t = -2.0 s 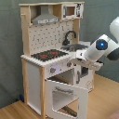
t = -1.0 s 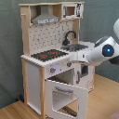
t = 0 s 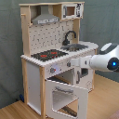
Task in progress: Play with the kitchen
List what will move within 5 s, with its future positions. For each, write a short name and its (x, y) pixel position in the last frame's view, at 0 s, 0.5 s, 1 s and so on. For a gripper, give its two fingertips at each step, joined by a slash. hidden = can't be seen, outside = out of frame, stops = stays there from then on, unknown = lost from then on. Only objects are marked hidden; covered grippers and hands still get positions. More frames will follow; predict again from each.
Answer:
gripper: (73, 61)/(83, 61) (73, 62)/(82, 61) (72, 64)/(81, 62) (71, 63)/(79, 61) (70, 64)/(77, 62) (70, 65)/(77, 62) (69, 65)/(76, 62) (67, 65)/(74, 62) (66, 65)/(72, 63) (67, 64)/(70, 63) (68, 64)/(68, 64)

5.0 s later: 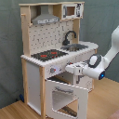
gripper: (68, 64)/(68, 64) (68, 64)/(68, 64) (68, 64)/(68, 64) (68, 64)/(68, 64) (68, 64)/(68, 64) (68, 64)/(68, 64) (68, 64)/(68, 64) (68, 62)/(69, 66) (67, 64)/(70, 70) (69, 65)/(72, 70) (68, 63)/(71, 68)

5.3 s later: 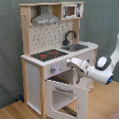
gripper: (68, 61)/(71, 66) (67, 58)/(70, 63) (69, 56)/(72, 61) (72, 60)/(74, 65) (73, 63)/(75, 67) (73, 66)/(74, 71) (73, 70)/(74, 76) (73, 76)/(74, 82) (73, 82)/(74, 89) (73, 88)/(73, 96) (72, 94)/(72, 103)

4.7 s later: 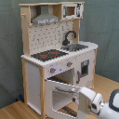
white toy oven door with window: (66, 103) (66, 103) (66, 103) (66, 103) (66, 103) (66, 103) (66, 102) (67, 101) (66, 98) (65, 95) (63, 93)
gripper: (73, 90)/(73, 98) (72, 95)/(71, 104) (71, 98)/(71, 109) (71, 98)/(70, 109) (73, 101)/(73, 112) (73, 104)/(73, 109) (74, 103)/(74, 103) (77, 101)/(77, 101) (78, 94)/(78, 94) (75, 88)/(75, 88) (72, 84)/(72, 84)

